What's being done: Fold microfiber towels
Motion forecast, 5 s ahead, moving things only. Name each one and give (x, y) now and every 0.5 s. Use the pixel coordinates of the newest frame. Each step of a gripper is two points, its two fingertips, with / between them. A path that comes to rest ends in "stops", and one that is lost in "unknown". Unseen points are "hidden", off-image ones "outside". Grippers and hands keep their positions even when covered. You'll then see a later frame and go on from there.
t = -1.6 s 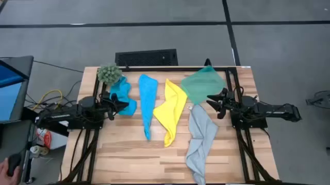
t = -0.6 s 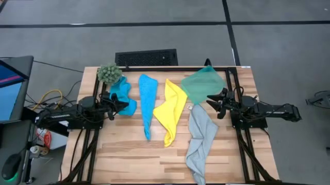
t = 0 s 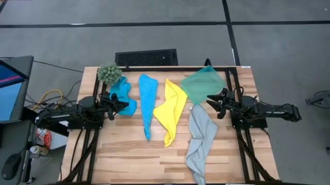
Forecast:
robot's left gripper: (129, 104)/(129, 104) (128, 98)/(128, 99) (125, 92)/(125, 92) (127, 96)/(127, 98) (134, 94)/(134, 98) (151, 102)/(153, 107) (155, 103)/(157, 108) (151, 105)/(153, 110) (151, 107)/(152, 112) (150, 107)/(151, 112) (153, 109)/(153, 109)
robot's right gripper: (206, 101)/(207, 96) (207, 99)/(208, 95) (209, 96)/(209, 92) (195, 97)/(197, 92) (188, 98)/(190, 92) (189, 98)/(191, 92) (189, 101)/(191, 95) (189, 101)/(191, 95) (190, 102)/(191, 95) (190, 102)/(192, 95) (182, 104)/(184, 98)

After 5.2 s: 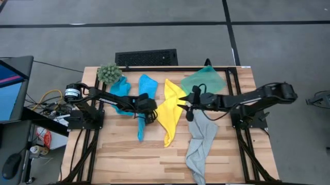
robot's left gripper: (154, 110)/(154, 110) (157, 111)/(157, 111) (156, 112)/(156, 112) (160, 111)/(160, 111) (161, 111)/(161, 111) (164, 111)/(164, 111) (164, 110)/(164, 110) (157, 106)/(158, 109) (160, 116)/(161, 121) (163, 126)/(164, 132) (163, 131)/(165, 137)
robot's right gripper: (177, 105)/(179, 98) (164, 111)/(164, 104) (161, 109)/(161, 103) (161, 111)/(160, 105) (161, 113)/(160, 106) (163, 114)/(161, 107) (162, 113)/(161, 111) (164, 105)/(164, 105) (170, 100)/(170, 100) stops

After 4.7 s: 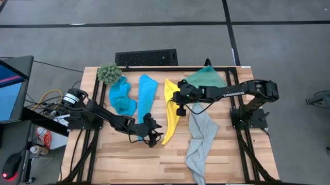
yellow microfiber towel: (173, 107) (173, 107) (173, 107) (173, 107) (173, 107) (171, 109) (167, 98) (163, 87) (165, 106) (168, 120) (169, 120)
robot's left gripper: (162, 128)/(164, 134) (163, 134)/(165, 140) (164, 137)/(166, 143) (165, 140)/(165, 140) (156, 134)/(156, 134) (141, 124)/(141, 124) (139, 100)/(139, 100) (136, 78)/(136, 78) (137, 118)/(137, 118) (140, 139)/(140, 139) (147, 115)/(147, 115)
robot's right gripper: (171, 100)/(171, 99) (170, 100)/(171, 99) (170, 100)/(170, 99) (170, 100)/(170, 99) (176, 99)/(176, 99) (189, 108)/(189, 108) (191, 88)/(191, 88) (190, 73)/(190, 73) (187, 116)/(187, 115) (186, 137)/(187, 136) (190, 117)/(191, 116)

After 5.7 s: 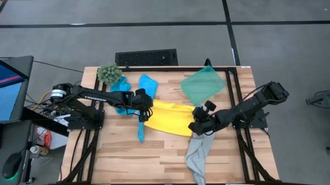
robot's left gripper: (150, 106)/(150, 106) (150, 105)/(150, 105) (150, 102)/(151, 107) (150, 102)/(151, 107) (150, 102)/(151, 107) (150, 102)/(151, 107) (150, 102)/(151, 107) (150, 102)/(151, 107) (150, 102)/(151, 107) (150, 115)/(149, 120) (150, 122)/(148, 127)
robot's right gripper: (193, 112)/(193, 111) (194, 109)/(195, 108) (191, 109)/(193, 107) (187, 106)/(191, 102) (189, 106)/(192, 102) (187, 105)/(190, 101) (188, 105)/(189, 103) (188, 104)/(188, 104) (192, 105)/(193, 105) (188, 117)/(190, 112) (185, 133)/(187, 127)

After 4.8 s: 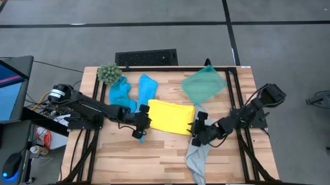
yellow microfiber towel: (170, 117) (170, 117) (170, 117) (170, 117) (170, 117) (170, 118) (171, 118) (171, 118) (172, 116) (173, 112) (174, 109)
long blue microfiber towel: (145, 102) (145, 102) (145, 102) (146, 102) (146, 101) (146, 101) (146, 101) (146, 101) (147, 101) (148, 98) (148, 94)
robot's left gripper: (152, 121)/(150, 126) (148, 121)/(147, 126) (146, 123)/(144, 128) (149, 121)/(147, 125) (147, 122)/(147, 123) (148, 122)/(147, 122) (148, 122)/(148, 122) (148, 122)/(148, 122) (149, 121)/(149, 122) (151, 115)/(151, 115) (154, 107)/(154, 107)
robot's right gripper: (186, 129)/(188, 124) (185, 133)/(187, 127) (186, 135)/(187, 129) (185, 134)/(187, 129) (186, 133)/(187, 130) (186, 132)/(187, 130) (187, 138)/(188, 131) (186, 137)/(188, 131) (188, 132)/(189, 131) (191, 117)/(191, 117) (194, 110)/(194, 109)

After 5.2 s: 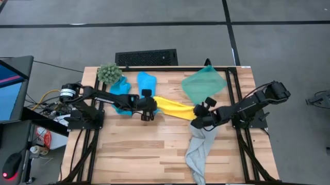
yellow microfiber towel: (175, 108) (177, 107) (178, 107) (178, 107) (178, 107) (178, 108) (178, 108) (178, 108) (178, 108) (176, 112) (173, 117)
long blue microfiber towel: (148, 92) (149, 96) (150, 100) (150, 100) (150, 100) (148, 99) stops
gray microfiber towel: (201, 141) (201, 141) (201, 141) (201, 141) (201, 141) (208, 142) (215, 142) stops
robot's left gripper: (154, 104)/(154, 104) (155, 99)/(155, 101) (153, 96)/(153, 100) (160, 98)/(160, 102) (158, 105)/(158, 109) (151, 108)/(151, 112) (150, 101)/(150, 105) (149, 99)/(149, 104) (152, 104)/(152, 109) (154, 108)/(153, 112) (159, 109)/(158, 114)
robot's right gripper: (195, 108)/(195, 108) (197, 107)/(198, 106) (197, 106)/(200, 103) (197, 107)/(201, 102) (197, 125)/(200, 121) (218, 133)/(221, 131) (205, 117)/(208, 114) (198, 116)/(200, 114) (189, 121)/(191, 119) (195, 120)/(196, 118) (178, 137)/(179, 135)

